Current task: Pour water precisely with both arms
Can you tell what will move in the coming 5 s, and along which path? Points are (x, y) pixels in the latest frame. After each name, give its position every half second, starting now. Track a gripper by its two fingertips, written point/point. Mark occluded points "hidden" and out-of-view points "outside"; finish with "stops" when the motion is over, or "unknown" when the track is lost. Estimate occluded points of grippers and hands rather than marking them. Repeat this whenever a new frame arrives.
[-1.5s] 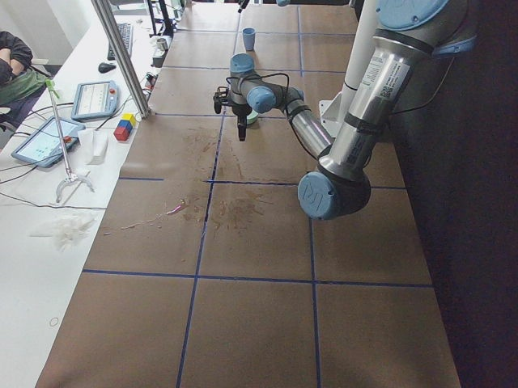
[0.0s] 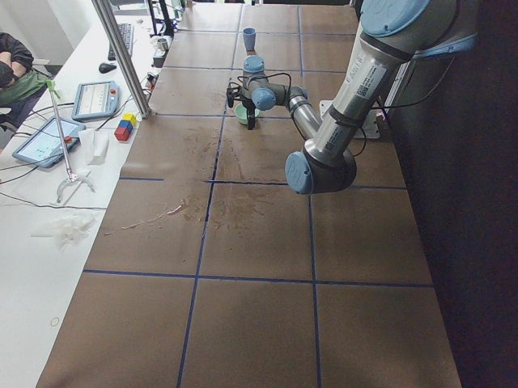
light green bowl: (247, 114) (247, 114) (247, 114) (247, 114) (247, 114) (244, 114) (240, 115) (235, 122) (229, 145) hidden hidden
robot's left gripper: (251, 130)/(249, 115) (249, 126)/(246, 113) (251, 125)/(248, 113) (252, 125)/(250, 116) (251, 121)/(251, 121) (249, 119)/(249, 119) (245, 119)/(245, 118) (240, 129)/(240, 128) (232, 155)/(232, 154) (235, 187)/(235, 187) (238, 215)/(238, 214)

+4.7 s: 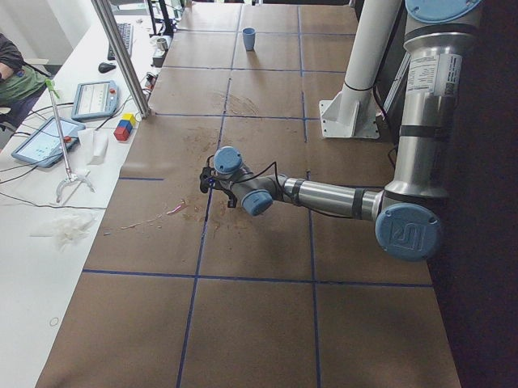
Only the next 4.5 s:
robot's left gripper: (236, 199)/(236, 199) (239, 222)/(239, 222) (241, 226)/(241, 225) (238, 233)/(241, 215) (226, 238)/(231, 215) (214, 258)/(223, 234) (218, 272)/(226, 245) (225, 282)/(232, 253) (230, 286)/(237, 257) (232, 287)/(238, 258)

